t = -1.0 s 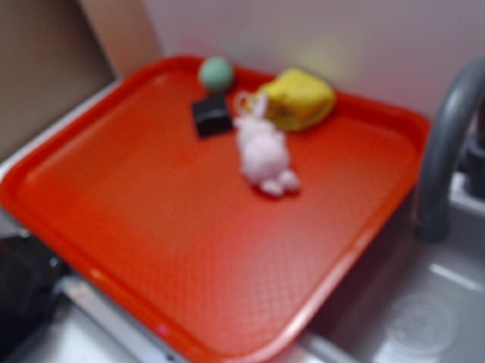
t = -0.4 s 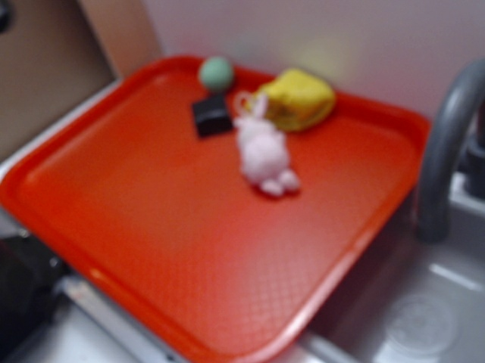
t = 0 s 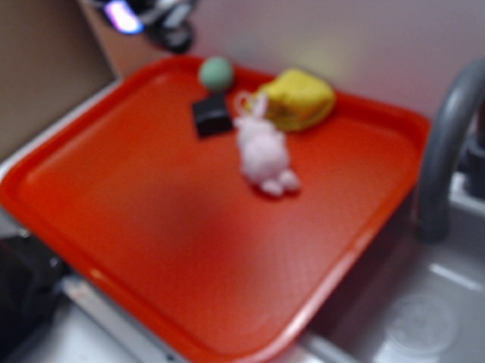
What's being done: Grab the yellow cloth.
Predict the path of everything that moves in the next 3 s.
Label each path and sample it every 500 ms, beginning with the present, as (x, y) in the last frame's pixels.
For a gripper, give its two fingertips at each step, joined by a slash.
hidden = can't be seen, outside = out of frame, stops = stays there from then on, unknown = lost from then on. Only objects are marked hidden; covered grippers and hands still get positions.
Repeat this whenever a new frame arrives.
yellow cloth: (293, 102) (293, 102) (293, 102) (291, 102) (280, 104) (269, 106) (182, 47)
pink plush bunny: (264, 152) (264, 152) (264, 152) (264, 152) (264, 152) (264, 152) (226, 190)
robot gripper: (112, 24)/(161, 45) (142, 34)/(193, 56) (188, 43)/(241, 65) (229, 53)/(282, 75) (239, 75)/(283, 97) (248, 97)/(285, 119) outside

